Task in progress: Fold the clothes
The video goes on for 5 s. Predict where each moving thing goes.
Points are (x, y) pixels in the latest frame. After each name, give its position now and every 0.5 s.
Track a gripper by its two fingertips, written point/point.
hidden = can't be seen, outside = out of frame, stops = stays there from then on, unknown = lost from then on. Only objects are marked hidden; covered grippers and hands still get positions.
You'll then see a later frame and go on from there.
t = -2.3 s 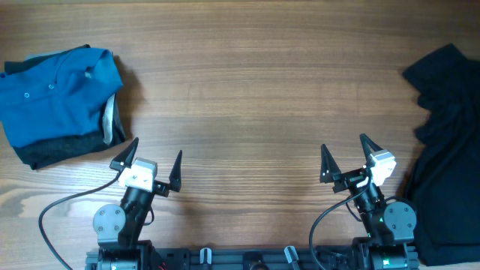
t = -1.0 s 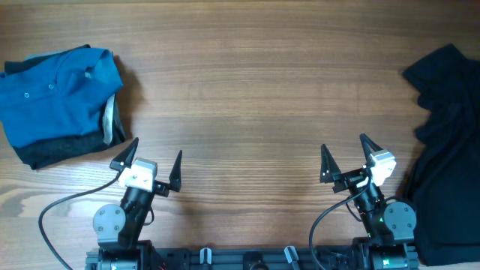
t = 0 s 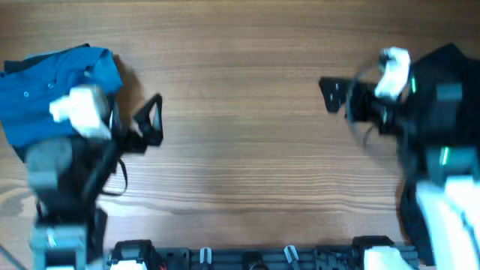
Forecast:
black polo shirt: (452, 159) (452, 159) (452, 159) (363, 145) (291, 133) (291, 133) (299, 133) (333, 131) (316, 128) (259, 120) (270, 118)
robot's left gripper: (114, 99)/(157, 102) (136, 74)/(172, 66) (138, 80)/(173, 72) (126, 85)/(163, 74) (79, 86)/(119, 69) (134, 75)/(169, 66) (150, 78)/(184, 70) (235, 82)/(240, 83) (211, 93)/(214, 92) (162, 102)/(173, 98) (148, 69)/(172, 61)
robot's right gripper: (322, 80)/(354, 85) (396, 90)/(418, 108) (417, 116)/(435, 134) (352, 97)/(352, 97) (209, 154)/(222, 144) (394, 117)/(408, 132) (404, 142)/(404, 143) (456, 90)/(464, 106) (405, 78)/(418, 92) (360, 119)/(377, 133) (405, 105)/(405, 105)

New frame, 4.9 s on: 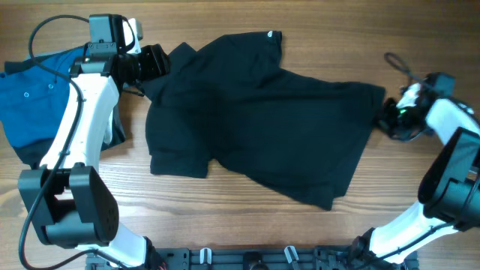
black polo shirt: (259, 119) (311, 114) (297, 107) (266, 100) (252, 98) (258, 101) (261, 103) (255, 109) (251, 112) stops
robot's left gripper: (147, 69)/(169, 61) (207, 58)/(222, 60) (254, 72)/(256, 72) (164, 72)/(166, 71) (169, 73)/(186, 66) (180, 140)/(199, 133) (191, 180)/(212, 174) (166, 189)/(166, 189) (158, 192)/(158, 192) (157, 186)/(158, 186) (158, 185)/(159, 185)
robot's right gripper: (372, 121)/(372, 122) (436, 84)/(448, 105) (379, 84)/(394, 100) (382, 119)/(404, 136) (352, 133)/(356, 137) (378, 156)/(407, 175) (367, 134)/(388, 151) (354, 148)/(373, 162) (353, 137)/(357, 140) (359, 104)/(370, 115) (350, 162)/(360, 172)

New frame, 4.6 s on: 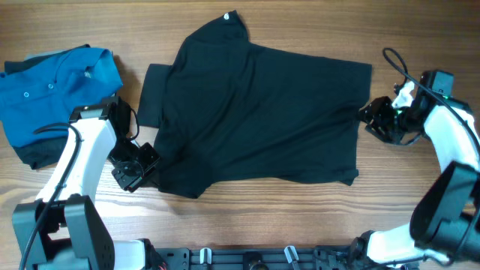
black polo shirt: (250, 110) (250, 110) (250, 110) (250, 109) (250, 110) (251, 116) (268, 115) (282, 115) (270, 111) (267, 110) (266, 109)
robot's left gripper: (158, 186)/(158, 186) (158, 185)/(159, 185) (159, 186)/(159, 186) (159, 185)/(159, 185) (157, 188)/(157, 188) (145, 199)/(164, 186) (179, 142)/(186, 138) (199, 93)/(206, 92) (188, 100)/(194, 98) (185, 122)/(196, 118) (189, 154)/(193, 153)
robot's right gripper: (355, 119)/(365, 129) (352, 162)/(353, 164) (349, 150)/(365, 163) (353, 147)/(353, 147) (371, 163)/(389, 178) (376, 110)/(384, 116) (359, 110)/(359, 111) (389, 100)/(395, 108) (370, 160)/(370, 160) (387, 92)/(389, 94) (360, 80)/(360, 80)

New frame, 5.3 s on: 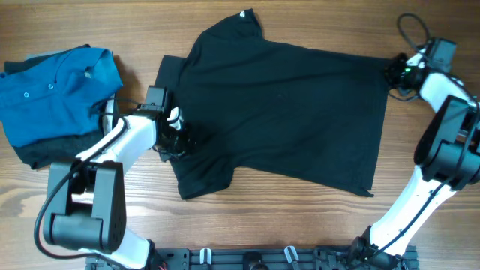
black polo shirt: (266, 109) (267, 108) (278, 108) (293, 108) (293, 108) (293, 109) (291, 110) (291, 110) (291, 110) (295, 110) (297, 100)
robot's left gripper: (190, 153)/(201, 148) (195, 89)/(198, 89) (184, 99)/(208, 97) (204, 92)/(207, 92) (209, 109)/(214, 108) (208, 108)/(220, 107) (196, 125)/(215, 123) (211, 194)/(231, 188) (216, 188)/(216, 188) (221, 165)/(222, 165) (216, 113)/(216, 113)
robot's right gripper: (385, 69)/(385, 69) (374, 100)/(381, 108) (384, 130)/(384, 130) (396, 127)/(403, 134) (400, 181)/(414, 200) (415, 193)/(415, 194) (416, 163)/(427, 181) (403, 167)/(418, 191) (399, 172)/(411, 193) (404, 186)/(404, 187) (404, 137)/(404, 137)

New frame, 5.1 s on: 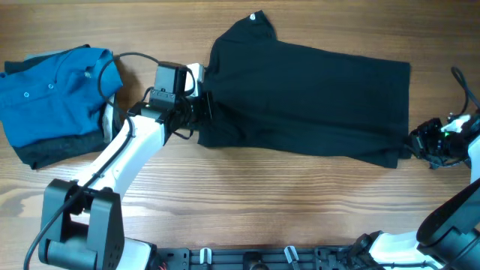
black polo shirt: (297, 97) (297, 96) (297, 97) (296, 97) (296, 99) (298, 104) (297, 108) (297, 108) (297, 108) (299, 112) (300, 115)
robot's left gripper: (214, 104)/(214, 104) (196, 101)/(220, 99) (198, 132)/(213, 131) (195, 124)/(195, 124) (194, 125)/(194, 125) (182, 127)/(188, 126) (182, 121)/(199, 117) (190, 120)/(207, 117) (194, 115)/(209, 113) (199, 115)/(214, 114) (204, 129)/(207, 129)
robot's right gripper: (403, 141)/(404, 141) (409, 123)/(416, 138) (393, 150)/(405, 168) (388, 161)/(395, 172) (406, 166)/(407, 166) (415, 162)/(425, 175) (385, 138)/(402, 157) (406, 148)/(407, 149) (378, 162)/(382, 166) (396, 155)/(402, 162) (369, 172)/(370, 175)

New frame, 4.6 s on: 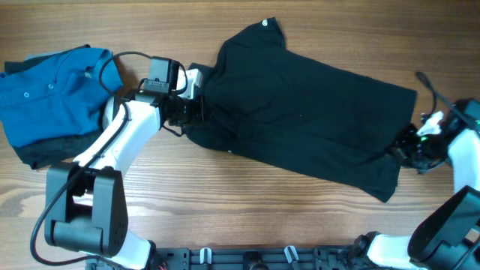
black polo shirt: (300, 113) (300, 115) (290, 120) (268, 128) (261, 131) (270, 132) (282, 132) (282, 132) (282, 132) (283, 133) (285, 138)
robot's left gripper: (207, 114)/(212, 113) (205, 132)/(218, 131) (203, 135)/(204, 135) (169, 138)/(178, 132) (192, 103)/(205, 102) (176, 100)/(196, 99) (167, 104)/(192, 102) (197, 31)/(219, 31) (229, 46)/(248, 48) (236, 48)/(236, 48) (226, 65)/(244, 68)
robot's right gripper: (384, 150)/(387, 153) (380, 174)/(381, 174) (396, 131)/(402, 139) (384, 94)/(396, 101) (368, 153)/(376, 160) (355, 177)/(360, 183) (390, 158)/(401, 175) (380, 96)/(393, 108) (385, 101)/(400, 114) stops

